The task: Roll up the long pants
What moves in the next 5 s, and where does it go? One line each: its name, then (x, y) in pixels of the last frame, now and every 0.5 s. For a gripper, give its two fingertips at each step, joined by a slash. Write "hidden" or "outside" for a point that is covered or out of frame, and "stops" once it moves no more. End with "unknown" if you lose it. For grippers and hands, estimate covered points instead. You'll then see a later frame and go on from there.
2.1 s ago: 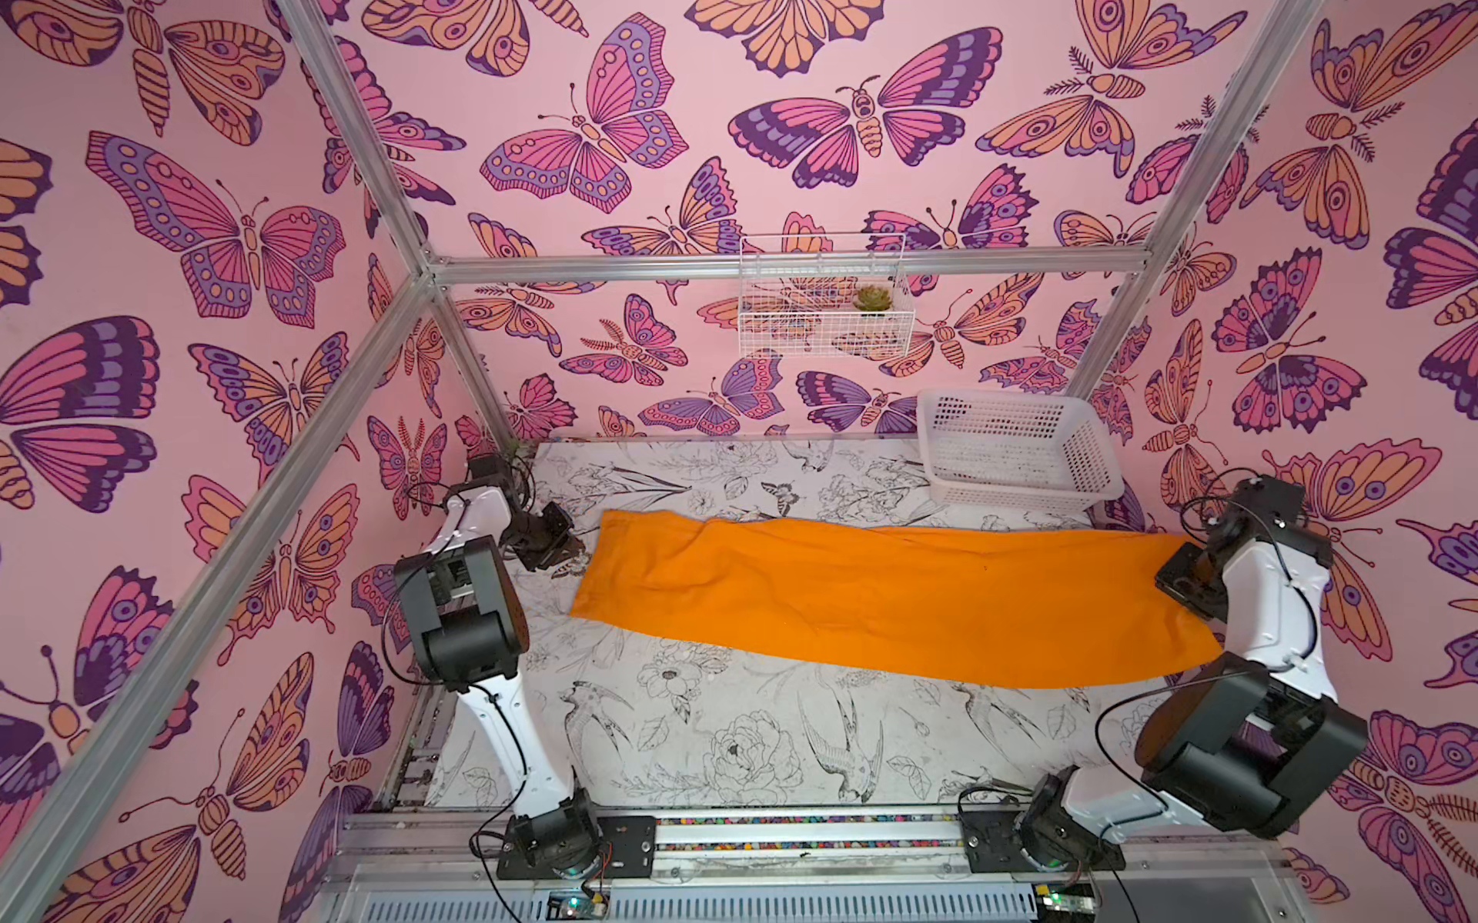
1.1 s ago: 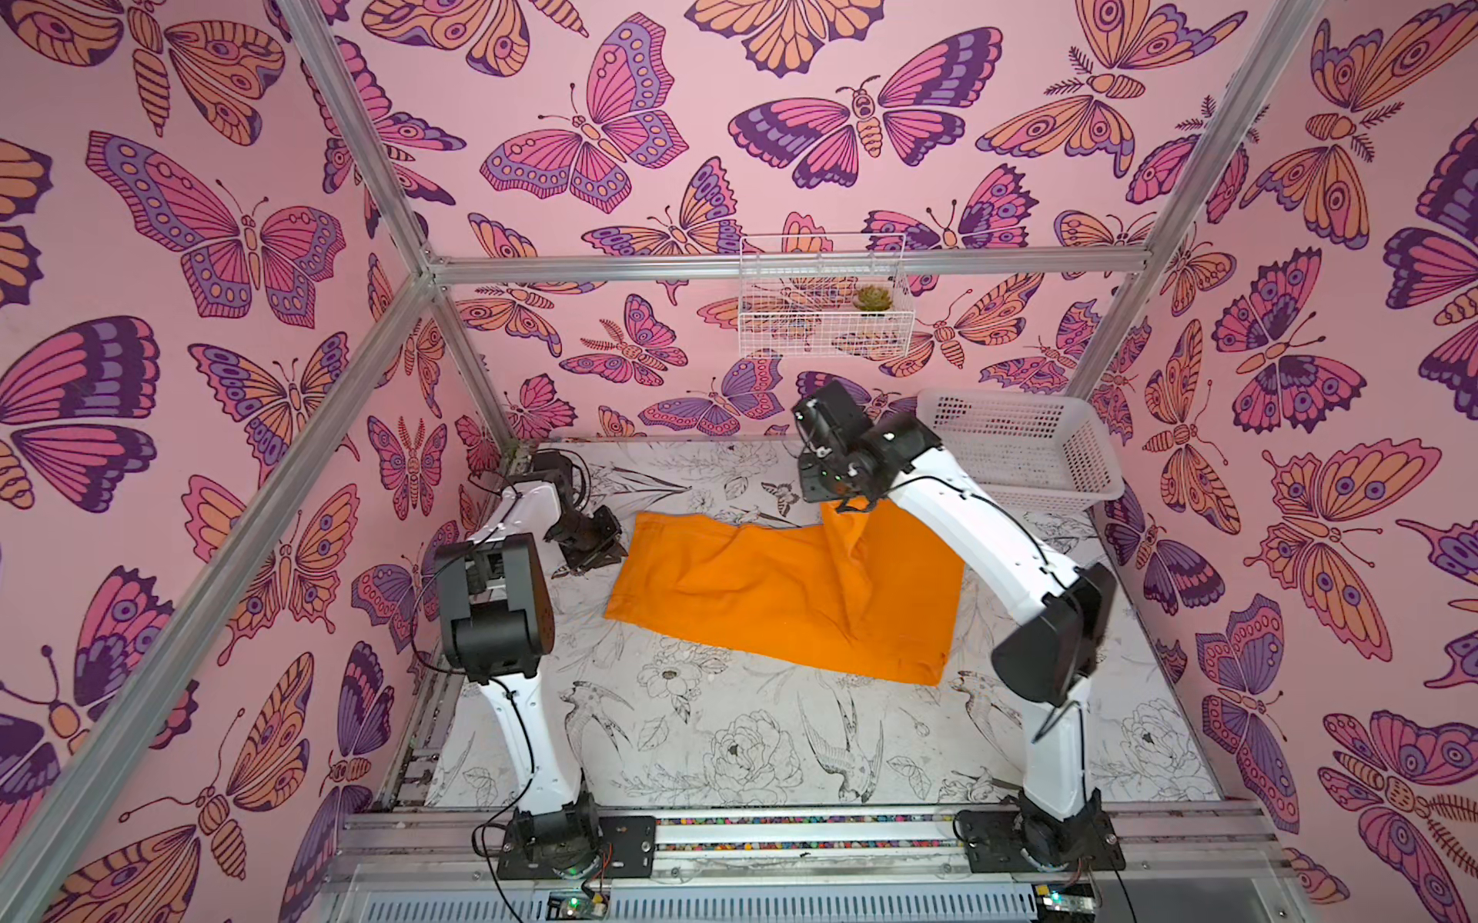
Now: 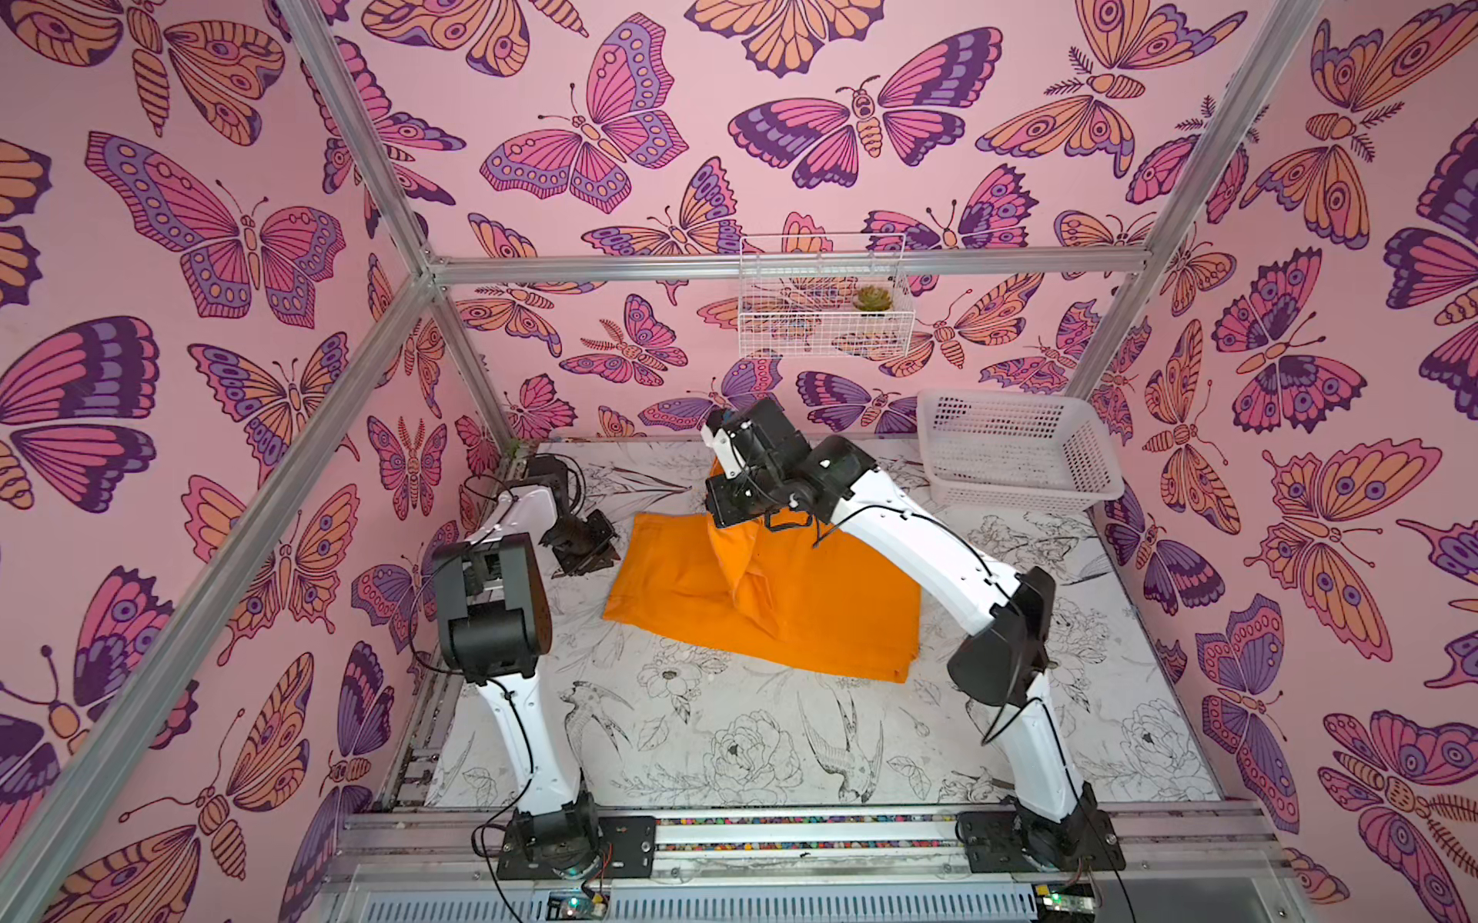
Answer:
robot's left gripper: (614, 562)/(620, 557) (611, 561)/(617, 556) (609, 564)/(614, 559) (606, 564)/(611, 558) (606, 557)/(612, 551) (604, 536)/(611, 531) (674, 564)/(689, 556) (672, 582)/(689, 569) (662, 549)/(675, 535) (632, 546)/(645, 532) (659, 607)/(674, 593)
robot's right gripper: (705, 504)/(708, 503) (686, 510)/(689, 510) (663, 524)/(666, 524) (651, 524)/(654, 524) (627, 553)/(638, 553) (679, 482)/(696, 481) (742, 575)/(758, 573) (756, 564)/(770, 563) (758, 573)/(772, 572) (786, 604)/(808, 596) (793, 643)/(811, 628)

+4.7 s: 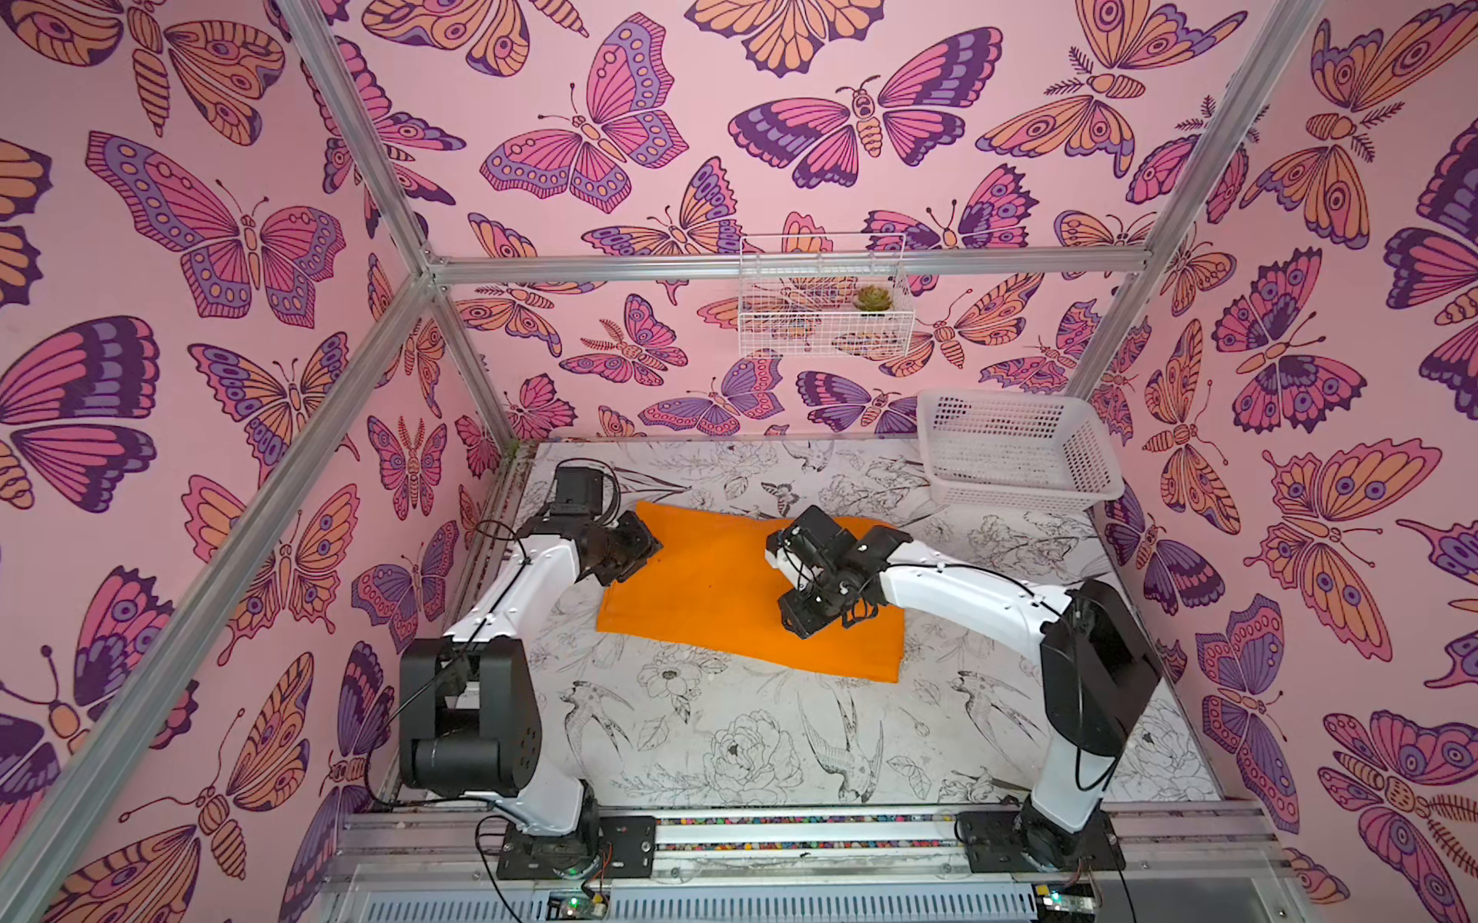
orange long pants: (757, 591) (757, 591) (758, 593) (760, 595) (764, 598) (764, 598) (764, 598) (764, 598) (763, 599) (761, 606) (762, 621)
robot's left gripper: (645, 559)/(660, 545) (660, 606)/(675, 592) (664, 608)/(678, 595) (666, 621)/(680, 608) (665, 620)/(680, 605) (672, 622)/(686, 607) (674, 627)/(687, 611) (676, 622)/(687, 610) (672, 614)/(675, 610) (635, 627)/(640, 622) (627, 628)/(633, 622)
robot's right gripper: (785, 625)/(806, 611) (796, 642)/(814, 628) (808, 633)/(808, 632) (806, 626)/(807, 625) (801, 633)/(802, 632) (800, 630)/(801, 629) (801, 632)/(801, 631) (801, 632)/(802, 632) (802, 633)/(803, 633) (796, 654)/(797, 653) (770, 696)/(780, 685)

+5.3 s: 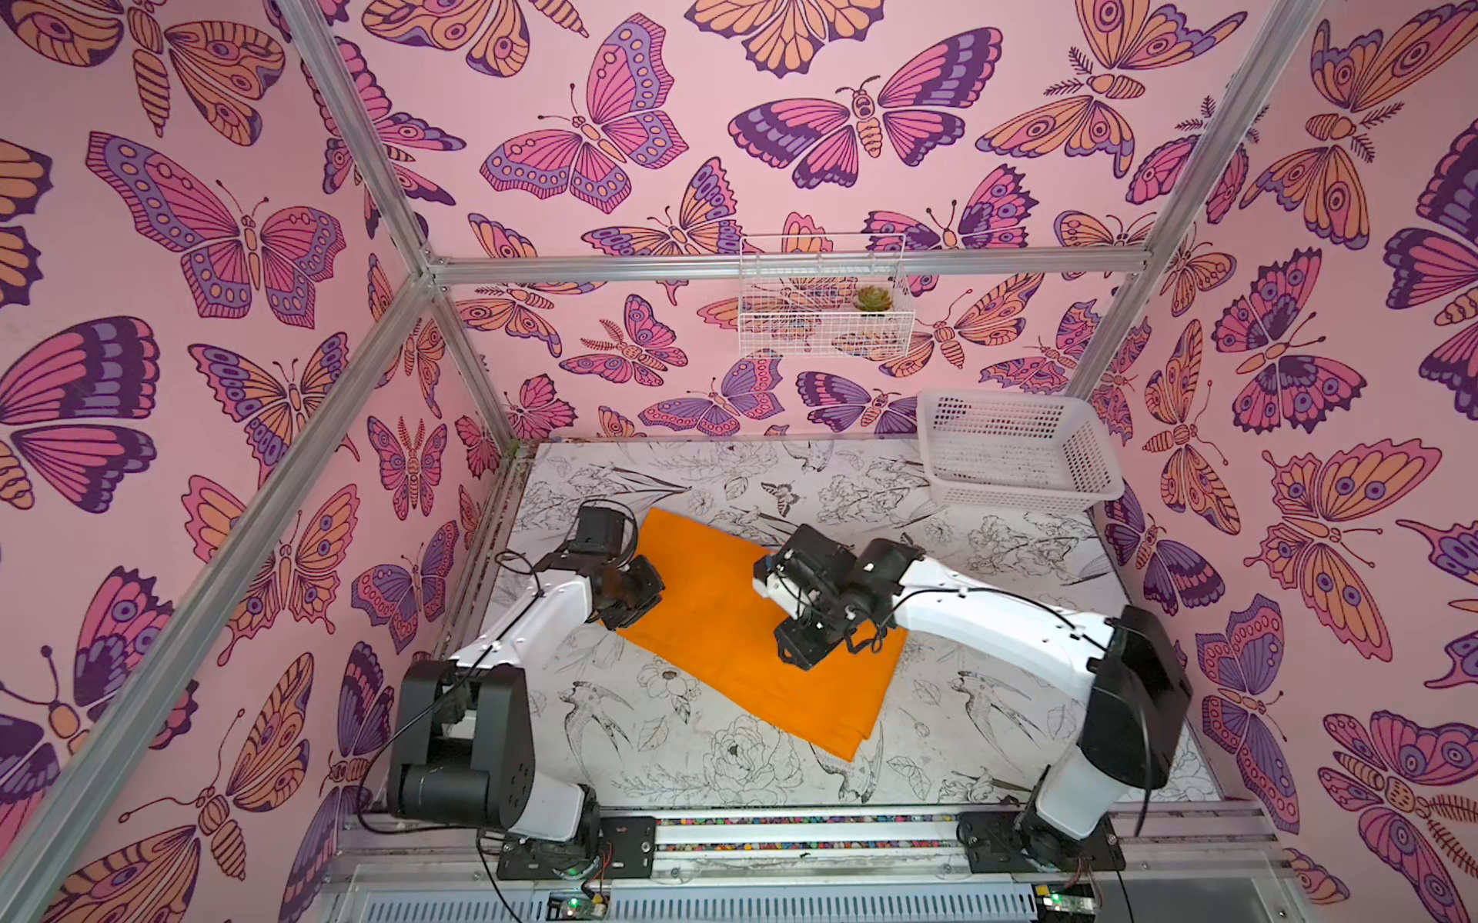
orange long pants: (764, 630) (764, 630) (792, 585) (782, 580) (779, 579) (771, 578) (749, 575) stops
robot's left gripper: (653, 602)/(659, 596) (698, 596)/(704, 592) (771, 515)/(777, 511) (752, 535)/(759, 531) (745, 586)/(753, 583) (756, 593)/(762, 590) (721, 586)/(727, 582) (718, 592)/(724, 588) (718, 594)/(724, 590) stops
robot's right gripper: (782, 657)/(801, 641) (834, 643)/(834, 643) (835, 623)/(835, 623) (783, 637)/(783, 637) (801, 681)/(817, 667) (805, 704)/(819, 676) (798, 681)/(812, 658) (750, 710)/(760, 683) (751, 707)/(760, 679) (745, 690)/(752, 664) (748, 685)/(749, 681)

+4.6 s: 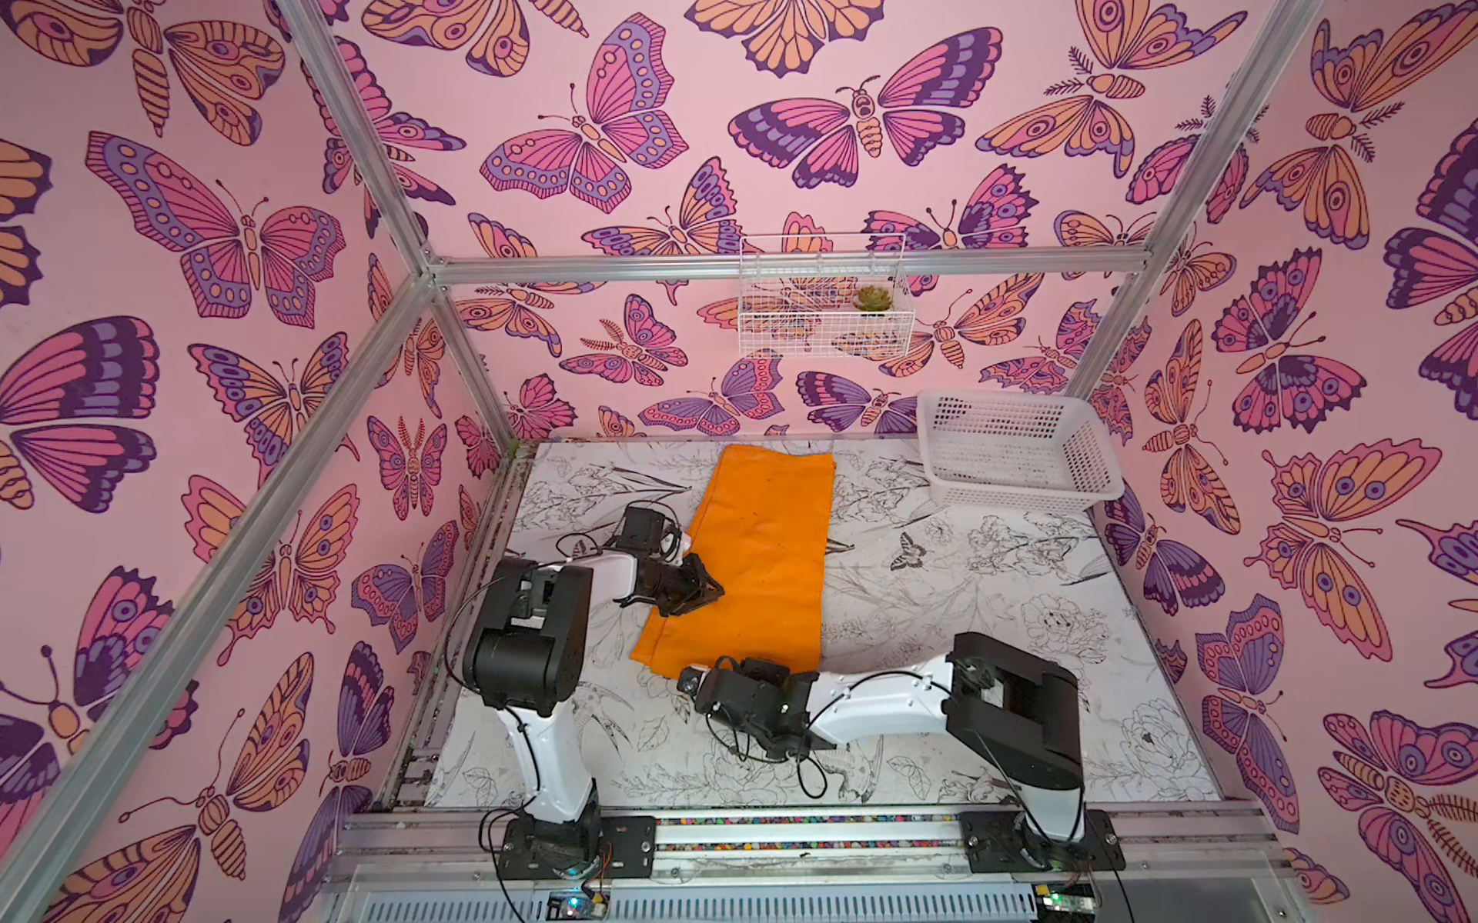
orange long pants: (746, 577) (750, 585) (755, 593) (759, 598) (763, 598) (767, 598) (769, 598) (769, 595) (771, 589) (771, 592) (767, 609)
robot's left gripper: (717, 596)/(723, 592) (720, 609)/(726, 605) (728, 641)/(735, 637) (709, 595)/(718, 590) (710, 636)/(720, 632) (713, 655)/(721, 652) (720, 649)/(727, 646) (723, 645)/(730, 643) (722, 645)/(729, 643) (714, 640)/(721, 637) (701, 621)/(711, 618)
robot's right gripper: (745, 685)/(750, 665) (746, 688)/(747, 685) (749, 705)/(750, 702) (756, 686)/(757, 685) (764, 677)/(765, 675) (768, 673)/(770, 672) (775, 661)/(788, 639) (774, 723)/(778, 684) (758, 695)/(765, 658) (765, 677)/(766, 673) (758, 693)/(760, 688)

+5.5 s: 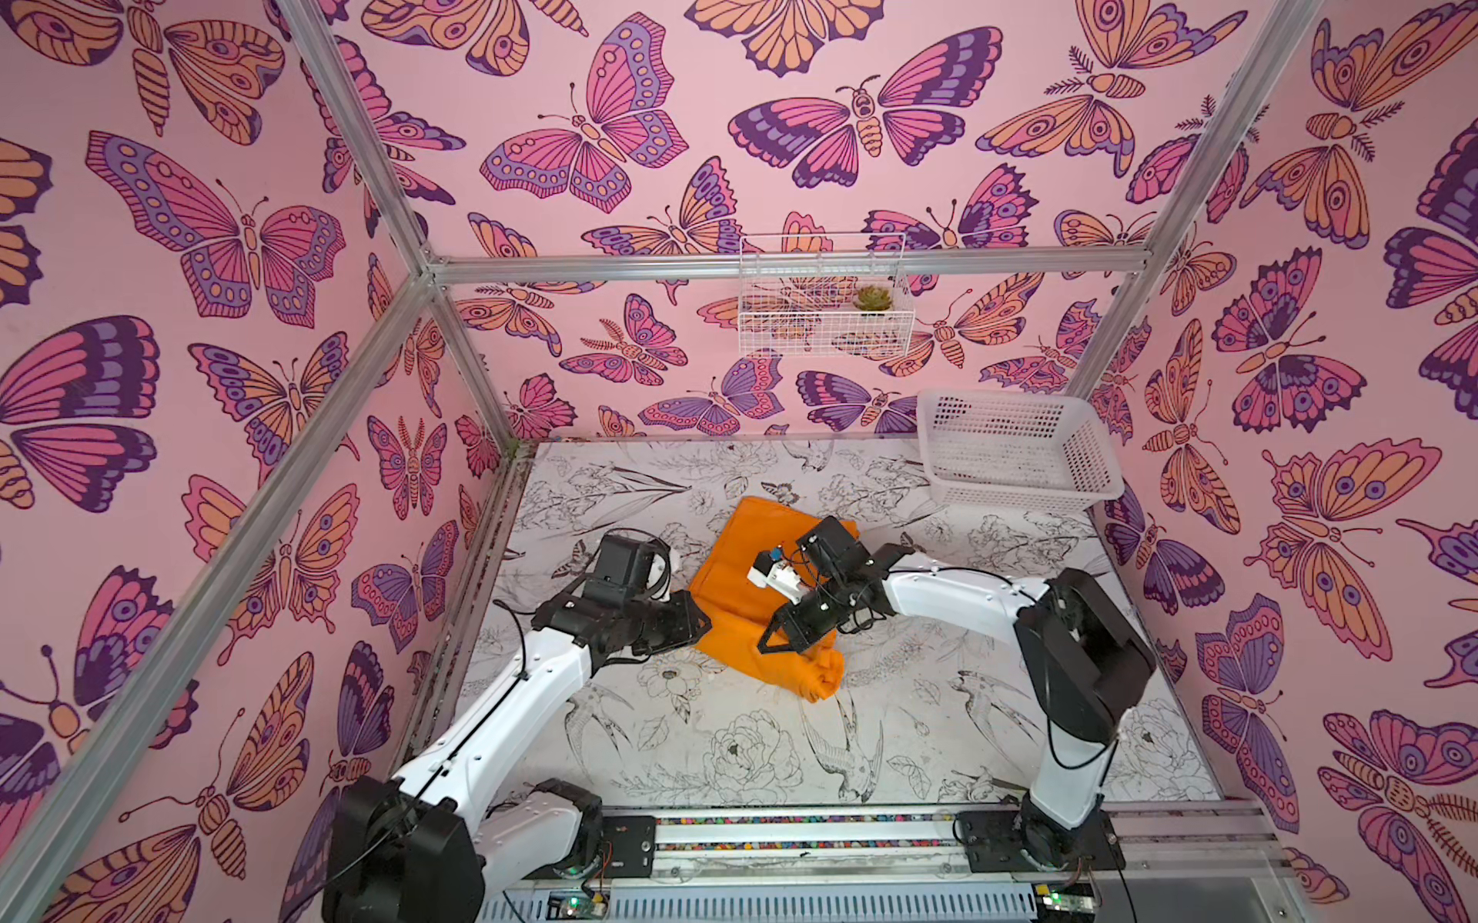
robot's left gripper: (699, 627)/(709, 624) (712, 636)/(720, 633) (718, 621)/(727, 619) (730, 621)/(738, 620) (738, 613)/(745, 611) (739, 611)/(746, 609) (739, 611)/(745, 608) (740, 610)/(745, 608) (740, 605)/(746, 602) (731, 612)/(737, 610) (709, 590)/(717, 587)
robot's right gripper: (760, 649)/(762, 648) (757, 654)/(759, 653) (768, 645)/(771, 644) (773, 641)/(776, 640) (786, 603)/(800, 592) (779, 695)/(789, 653) (786, 689)/(787, 647) (784, 672)/(787, 624) (786, 643)/(787, 633) (786, 666)/(790, 654) (766, 677)/(770, 669)

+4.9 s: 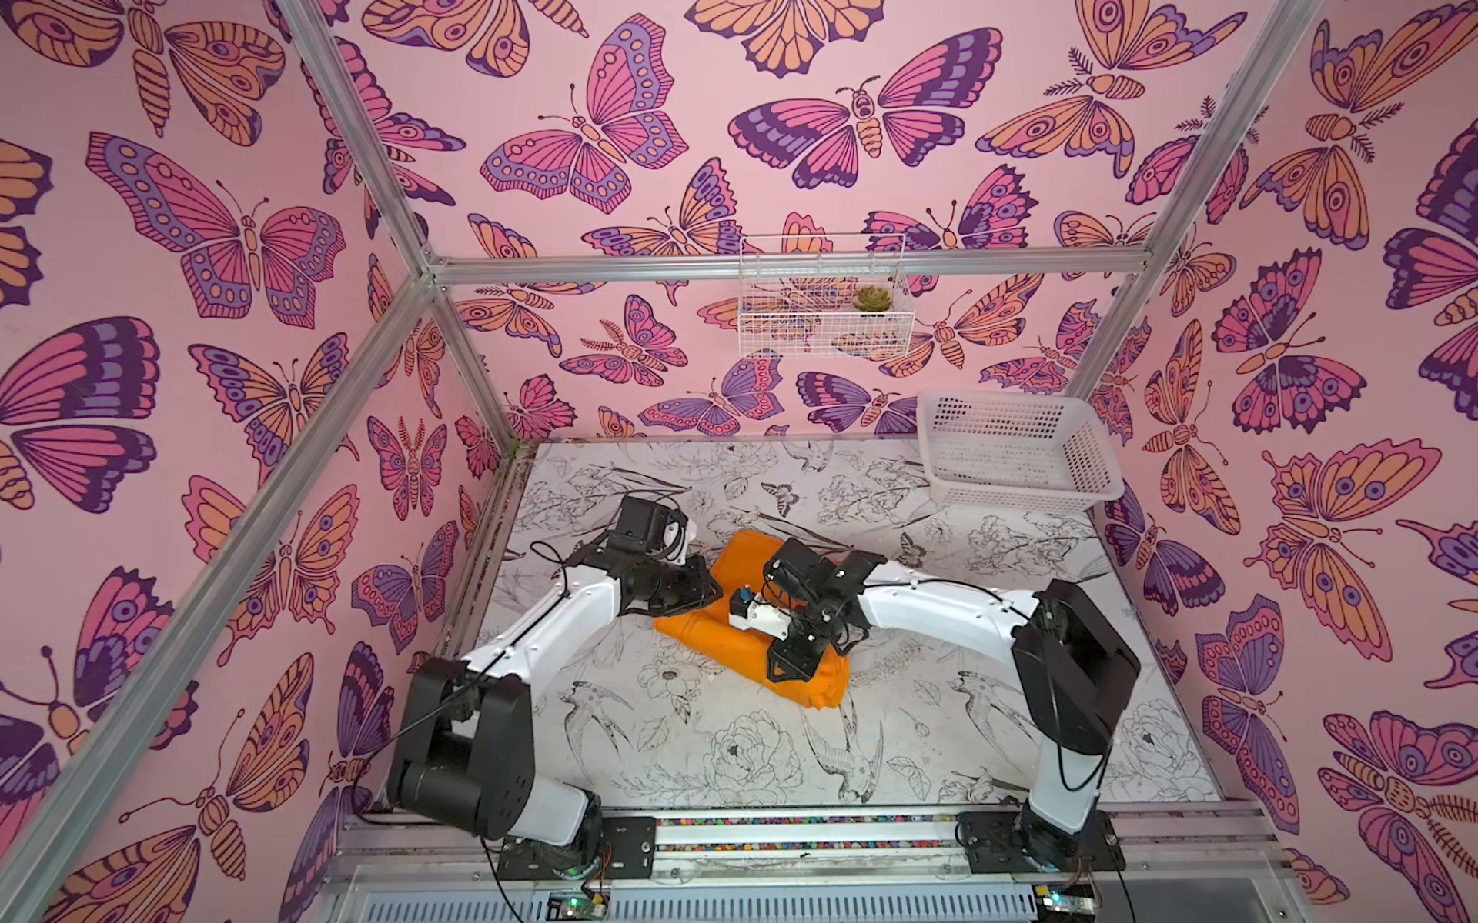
orange long pants: (762, 618) (769, 618) (772, 618) (774, 616) (783, 611) (798, 604) (801, 602) (804, 601) (815, 596) (827, 587) (829, 584)
robot's left gripper: (713, 595)/(721, 592) (718, 605)/(727, 603) (718, 619)/(726, 618) (712, 627)/(719, 626) (732, 614)/(737, 614) (752, 599)/(757, 599) (751, 603)/(756, 604) (761, 591)/(767, 591) (782, 585)/(787, 585) stops
robot's right gripper: (770, 678)/(775, 669) (767, 670)/(772, 666) (770, 666)/(776, 663) (774, 658)/(780, 657) (776, 655)/(783, 654) (793, 641)/(802, 639) (796, 641)/(803, 643) (795, 641)/(803, 643) (803, 632)/(819, 633) (806, 648)/(837, 615) (811, 667)/(832, 625)

